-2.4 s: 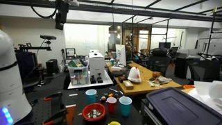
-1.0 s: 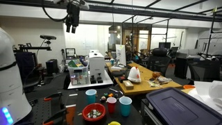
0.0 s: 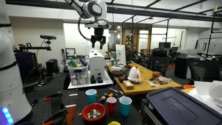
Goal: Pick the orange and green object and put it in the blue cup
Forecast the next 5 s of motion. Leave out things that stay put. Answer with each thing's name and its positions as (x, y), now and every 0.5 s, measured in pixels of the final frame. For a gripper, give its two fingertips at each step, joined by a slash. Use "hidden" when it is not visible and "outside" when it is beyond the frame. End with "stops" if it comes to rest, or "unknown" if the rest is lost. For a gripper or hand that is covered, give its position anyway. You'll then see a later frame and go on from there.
orange and green toy: (96, 95) (96, 95) (96, 95) (96, 95) (96, 95) (96, 95) (96, 95) (96, 95) (96, 95) (95, 95) (98, 90)
gripper: (101, 49)/(94, 48) (106, 58)/(98, 57) (105, 65)/(97, 65) (102, 72)/(94, 70) (105, 79)/(97, 77) (103, 87)/(96, 84) (100, 91)/(93, 88) (99, 93)/(92, 90) (98, 95)/(91, 92) (96, 94)/(92, 93) (99, 89)/(95, 87)

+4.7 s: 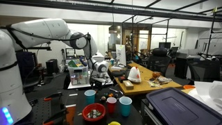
orange and green toy: (95, 95) (101, 86) (107, 77) (116, 79) (121, 85) (123, 90) (126, 96) (126, 105) stops
gripper: (97, 93)/(93, 91) (101, 84)/(97, 82) (109, 77)/(105, 75) (121, 78)/(117, 76) (125, 84)/(121, 82) (126, 92)/(122, 89) (129, 93)/(125, 90) (130, 90)/(124, 86) (123, 76)/(116, 73) (114, 68)/(107, 65) (108, 60)/(101, 58)

